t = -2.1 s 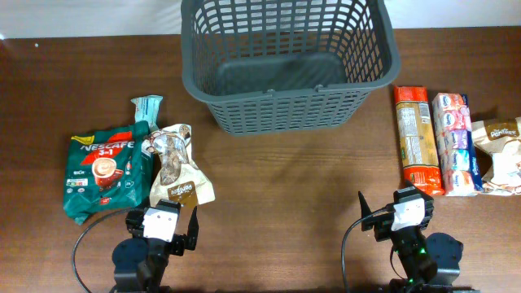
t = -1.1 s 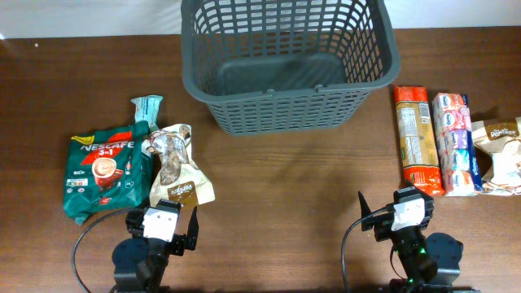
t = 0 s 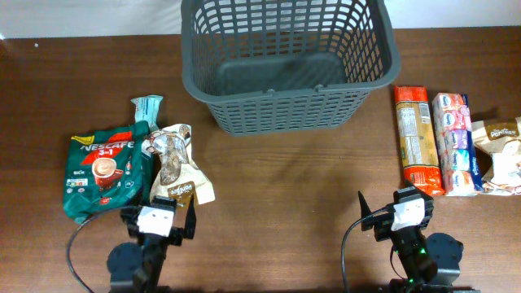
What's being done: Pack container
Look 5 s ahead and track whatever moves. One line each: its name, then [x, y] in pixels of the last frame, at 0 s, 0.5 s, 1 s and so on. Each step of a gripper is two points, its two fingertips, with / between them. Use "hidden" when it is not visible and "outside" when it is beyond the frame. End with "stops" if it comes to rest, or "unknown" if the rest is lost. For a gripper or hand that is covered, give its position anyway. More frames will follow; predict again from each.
robot's left gripper: [144, 186]/[189, 194] [137, 167]/[182, 171] [85, 87]/[131, 85] [92, 126]/[136, 118] [95, 166]/[138, 158] [110, 174]/[150, 172] [121, 177]/[128, 177] [123, 179]/[126, 179] [119, 160]/[120, 160] [107, 147]/[107, 147] [72, 165]/[87, 158]
robot's right gripper: [361, 192]/[403, 181] [360, 191]/[401, 180] [438, 112]/[492, 115] [505, 109]/outside stops

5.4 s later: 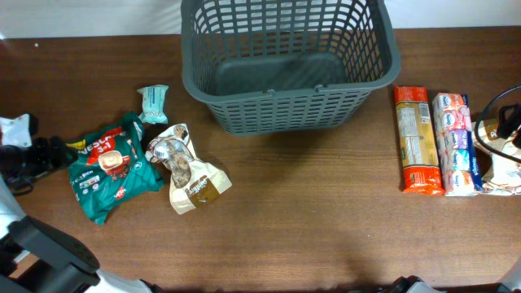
green Nescafe coffee bag: [114, 166] [120, 164] [127, 161] [132, 160] [118, 149] [107, 119] [96, 47] [170, 1] [263, 24] [263, 52] [260, 62]
beige and brown snack pouch: [188, 170] [193, 169] [199, 168] stops
small teal packet: [153, 104] [154, 103] [155, 102] [156, 101] [157, 98] stops
robot's left gripper: [44, 171]/[74, 155] [69, 186]/[89, 165] [89, 178]/[104, 162] [108, 169]/[109, 167] [90, 157]/[92, 155] [79, 117]/[80, 116] [47, 45]/[47, 44] outside outside [254, 38]/[256, 38] [240, 26]/[264, 33]

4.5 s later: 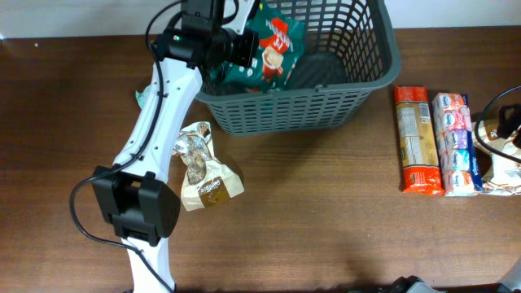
green Nescafe coffee bag: [262, 54] [260, 63] stops
beige and brown snack pouch: [203, 168] [203, 168] [203, 168] [203, 168] [203, 168] [203, 168] [206, 166] [207, 163] [197, 151] [154, 110] [157, 44]
robot's left gripper: [254, 41]/[256, 41] [237, 24]/[261, 31] [106, 58]/[136, 54] [153, 132]/[174, 123] [174, 156]/[193, 147] [176, 160]/[197, 151] [182, 164]/[202, 155] [187, 161]/[201, 156] [196, 154]/[197, 154] [135, 105]/[136, 104] outside

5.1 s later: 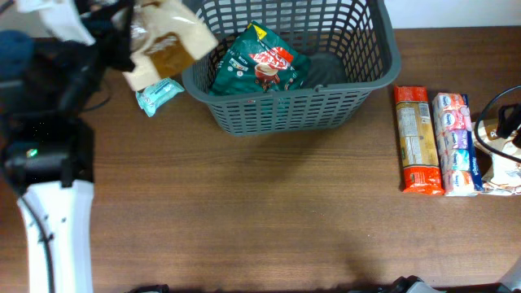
beige and brown snack pouch: [159, 34] [252, 41] [286, 53] [299, 68] [306, 75] [311, 79] stops
small teal packet: [160, 94] [160, 94] hidden hidden hidden hidden [160, 94] [160, 95] [161, 94] [160, 90] [154, 73]
robot's left gripper: outside [262, 11]/[263, 12] [280, 34]/[282, 35] [256, 13]/[286, 20] [142, 2]/outside [134, 64]/[162, 61] [137, 68]/[160, 78] [148, 97]/[167, 106] [150, 98]/[164, 104] [157, 106]/[160, 106] [157, 103]/[160, 104]

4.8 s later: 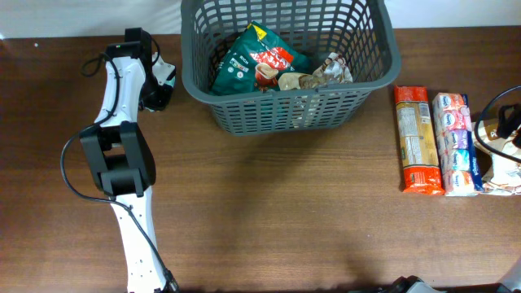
small teal packet: [160, 90] [142, 41] hidden [301, 13] [317, 43] [328, 73] [331, 85] stops
robot's left gripper: [158, 106]/[160, 107] [136, 60]/[139, 61] outside [283, 18]/[285, 20] [307, 64]/[308, 66] [297, 55]/[313, 81] outside/[273, 33] [58, 11]/[123, 19] [13, 45]/[76, 36] stops
robot's right gripper: [503, 109]/outside [503, 109]/outside [503, 109]/outside [503, 109]/outside [503, 109]/outside [503, 109]/outside [503, 109]/outside [509, 98]/outside [473, 105]/[505, 127] [401, 127]/[439, 138] [395, 154]/[432, 161]

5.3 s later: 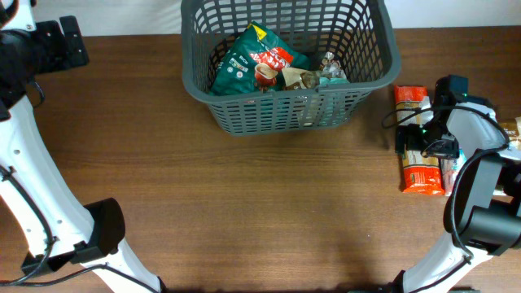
long orange pasta pack: [418, 140] [417, 140] [421, 119] [429, 87] [429, 28] [348, 24] [327, 41] [306, 57] [290, 70] stops
robot's right gripper: [398, 150]/[434, 154] [402, 156]/[427, 158] [408, 147]/[411, 147] [426, 98]/[429, 99] [422, 38]/[426, 38] [339, 12]/[343, 8] [322, 25]/[324, 21] [311, 69]/[314, 62] [331, 16]/outside [468, 44]/[502, 45] [483, 95]/[514, 105]

